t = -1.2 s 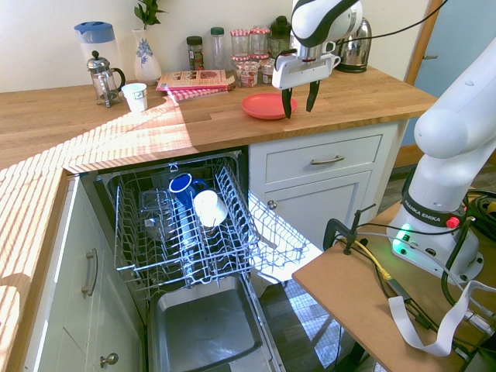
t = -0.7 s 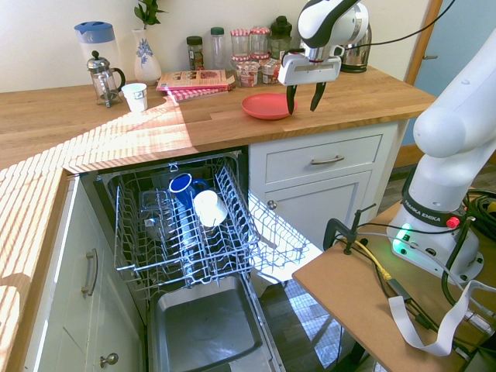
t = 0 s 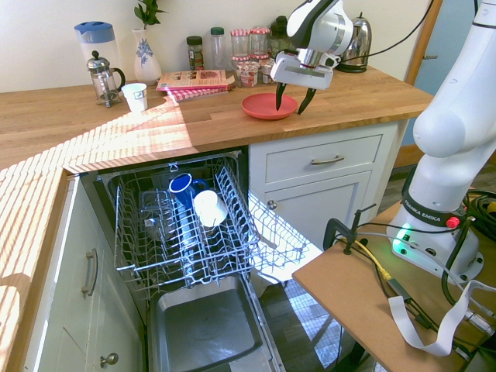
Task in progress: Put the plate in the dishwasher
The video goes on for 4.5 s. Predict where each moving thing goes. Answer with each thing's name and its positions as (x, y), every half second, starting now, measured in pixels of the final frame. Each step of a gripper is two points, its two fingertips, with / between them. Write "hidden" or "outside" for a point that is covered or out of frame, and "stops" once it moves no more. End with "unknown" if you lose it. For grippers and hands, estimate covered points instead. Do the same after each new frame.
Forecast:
red plate: (269, 106) (268, 106) (264, 106) (265, 89) (254, 62) (187, 93) (159, 157) (161, 187) (165, 201) (170, 216)
gripper: (300, 111)/(279, 108) (297, 112)/(280, 108) (293, 113)/(283, 111) (287, 110)/(284, 109) (278, 33)/(278, 33) (191, 35)/(191, 35) (141, 139)/(141, 139) (139, 163)/(139, 163) (147, 184)/(147, 184) (161, 197)/(161, 197)

